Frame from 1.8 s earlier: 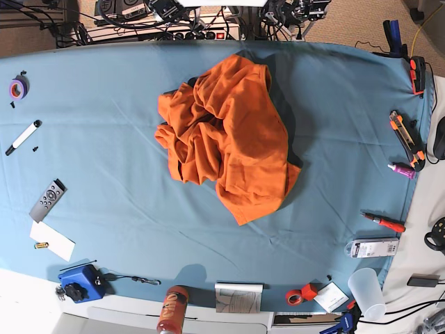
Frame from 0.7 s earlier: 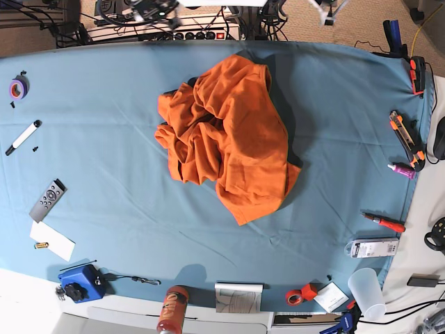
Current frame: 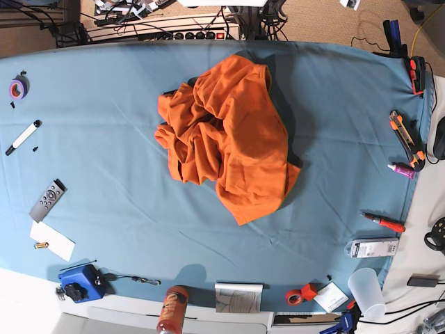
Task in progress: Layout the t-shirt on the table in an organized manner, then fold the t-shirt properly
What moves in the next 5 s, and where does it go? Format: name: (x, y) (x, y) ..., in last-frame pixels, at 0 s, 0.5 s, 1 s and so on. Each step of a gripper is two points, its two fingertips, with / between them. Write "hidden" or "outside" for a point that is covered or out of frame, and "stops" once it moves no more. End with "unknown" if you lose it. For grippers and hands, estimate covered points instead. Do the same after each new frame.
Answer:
orange t-shirt: (231, 139) (231, 139) (231, 139) (231, 139) (231, 140) (230, 142) (229, 144) (214, 160) (174, 173) (147, 174) (139, 174)
robot's left gripper: outside outside (330, 38)/(330, 38) (339, 74)/(323, 64) (340, 77)/(323, 68) (338, 83)/(321, 73) (339, 90)/(322, 81) (339, 90)/(322, 81) (341, 122)/(323, 112) (293, 137)/(276, 123) (212, 129)/(192, 103)
robot's right gripper: outside outside (115, 59)/(115, 59) (130, 79)/(111, 92) (207, 67)/(197, 88) (225, 77)/(216, 97) (233, 99)/(233, 100) (202, 180)/(201, 181) (86, 206)/(85, 206) (54, 199)/(53, 198) (53, 197)/(52, 197)

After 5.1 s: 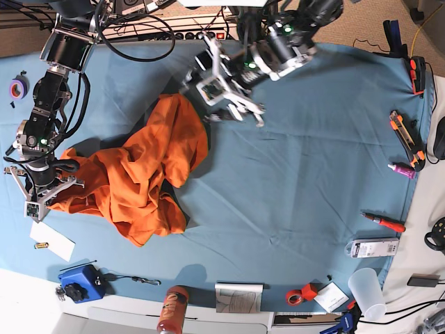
orange t-shirt: (139, 174) (139, 174) (138, 178) (146, 191) (183, 195) (197, 188) (195, 180) stops
robot's left gripper: (202, 123)/(184, 97) (173, 121)/(157, 95) (184, 129)/(182, 126) (247, 197)/(246, 196) (336, 215)/(334, 214) (324, 170)/(322, 169) (321, 157)/(319, 157) stops
robot's right gripper: (52, 197)/(51, 196) (49, 195)/(48, 195) (49, 196)/(49, 196) (60, 203)/(59, 203) (71, 220)/(70, 220) (85, 179)/(84, 179) (100, 190)/(88, 190) (135, 185)/(123, 191) (132, 194)/(119, 198) (143, 173)/(141, 174) (131, 195)/(130, 195)

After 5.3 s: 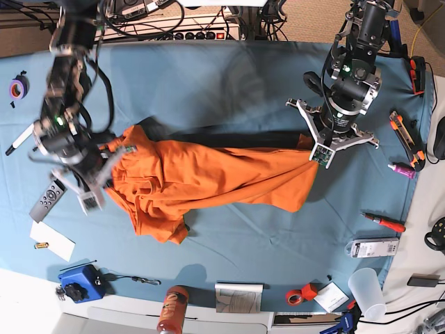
orange t-shirt: (195, 180) (195, 180) (195, 180) (195, 180) (193, 174) (188, 157) (192, 152) (206, 164) (221, 163) (216, 170) (232, 216)
robot's left gripper: (321, 158)/(319, 157) (321, 157)/(319, 157) (320, 157)/(319, 157) (320, 159)/(318, 158) (320, 157)/(319, 157) (324, 114)/(323, 113) (350, 118)/(348, 117) (374, 142)/(372, 141) (396, 150)/(394, 150) (388, 192)/(386, 192) (412, 248)/(409, 248)
robot's right gripper: (112, 176)/(111, 176) (97, 124)/(81, 126) (129, 127)/(114, 127) (136, 137)/(135, 137) (124, 156)/(122, 156) (80, 91)/(78, 91) (80, 125)/(78, 125) (64, 187)/(62, 188) (56, 185)/(55, 185) (55, 171)/(53, 171) (79, 266)/(78, 267)

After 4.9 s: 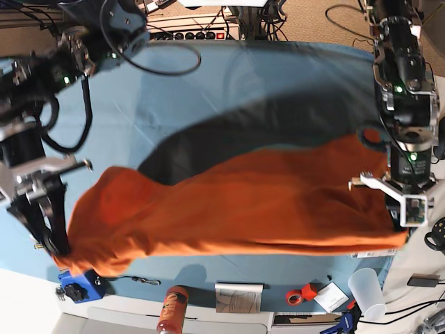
orange t-shirt: (233, 212) (229, 235) (228, 232) (227, 229) (228, 227) (232, 226) (236, 224) stops
robot's left gripper: (409, 243)/(407, 243) (435, 252)/(433, 252) (427, 254)/(425, 255) (403, 265)/(400, 265) (359, 287)/(357, 287) (349, 309)/(324, 308) (335, 301)/(323, 299) (373, 263)/(366, 260) outside/(440, 237) outside/(438, 229) outside/(436, 231)
robot's right gripper: (70, 250)/(69, 251) (86, 293)/(85, 293) (99, 275)/(97, 276) (95, 279)/(93, 279) (95, 278)/(94, 278) (87, 298)/(78, 294) (87, 285)/(77, 283) (92, 211)/(80, 212) (115, 139)/(103, 139) (140, 156)/(131, 155) (170, 165)/(160, 165)

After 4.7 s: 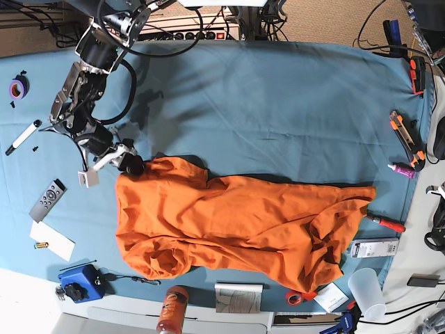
orange t-shirt: (236, 224) (238, 224) (241, 233) (239, 230) (239, 229) (239, 228) (239, 229) (239, 225) (232, 239) (223, 288) (228, 295)
robot's left gripper: outside/(438, 230) outside/(436, 230) (401, 186)/(393, 184) (367, 197)/(348, 193) (366, 198)/(349, 200) (367, 199)/(353, 203) (350, 200)/(344, 202) (365, 213)/(364, 213) (384, 247)/(383, 247) (379, 330)/(377, 330) outside
robot's right gripper: (145, 164)/(136, 163) (169, 161)/(168, 161) (120, 202)/(119, 202) (121, 196)/(120, 196) (120, 193)/(119, 194) (121, 190)/(120, 190) (122, 191)/(121, 191) (89, 230)/(87, 230) (81, 252)/(80, 252) outside outside

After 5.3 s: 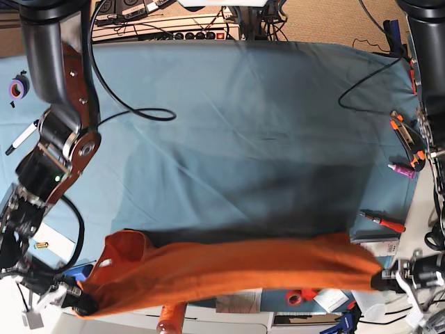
orange t-shirt: (226, 268) (236, 247) (231, 220) (229, 192) (232, 163) (234, 157) (234, 164) (233, 172) (233, 178) stops
robot's left gripper: (376, 294)/(375, 294) (379, 239)/(378, 239) (376, 173)/(375, 174) (363, 135)/(363, 136) (383, 100)/(382, 100) (387, 88)/(386, 88) (384, 126)/(383, 126) (389, 154)/(388, 153) (381, 165)/(380, 165) (368, 180)/(367, 179) (373, 197)/(372, 197)
robot's right gripper: (97, 307)/(96, 306) (101, 244)/(100, 244) (119, 168)/(118, 168) (104, 122)/(103, 122) (103, 88)/(102, 88) (115, 80)/(114, 81) (108, 116)/(107, 116) (104, 142)/(103, 142) (124, 155)/(123, 155) (128, 160)/(127, 160) (127, 160)/(126, 160)

